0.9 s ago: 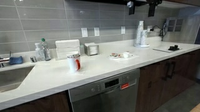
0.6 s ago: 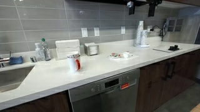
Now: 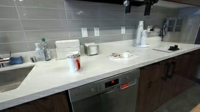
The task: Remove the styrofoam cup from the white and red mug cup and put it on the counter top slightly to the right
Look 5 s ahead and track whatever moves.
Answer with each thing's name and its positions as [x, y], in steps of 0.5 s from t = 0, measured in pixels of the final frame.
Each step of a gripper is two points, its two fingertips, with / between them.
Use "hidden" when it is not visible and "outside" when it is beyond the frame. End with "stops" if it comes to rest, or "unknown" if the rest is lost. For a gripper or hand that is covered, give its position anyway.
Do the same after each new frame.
patterned disposable cup: [74, 60] [74, 60] [74, 60] [74, 60] [74, 60] [74, 60] [74, 60] [74, 60] [74, 60] [72, 60] [71, 57]
gripper: [146, 16]/[128, 15] [123, 17]/[107, 15] [102, 25]/[86, 24] [93, 31]/[77, 30] [93, 31]/[78, 29] [92, 40]/[80, 40] [85, 46]/[74, 46] [83, 49]/[73, 49] [80, 52]/[75, 52] [77, 53]/[77, 53] [76, 49]/[75, 49]

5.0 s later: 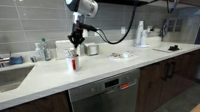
patterned disposable cup: [71, 57] [67, 47] [74, 37] [86, 40] [97, 46] [101, 48] [104, 47] [105, 49] [104, 51] stops
gripper: [76, 49]/[75, 49] [74, 40]/[73, 40] [79, 30]/[78, 30] [92, 37]/[92, 36] [103, 42]/[103, 42] [106, 43]/[105, 43] [109, 43]/[109, 42] [110, 45]/[109, 45] [108, 47]/[108, 47] [109, 47]/[106, 46] [111, 43]/[103, 42]

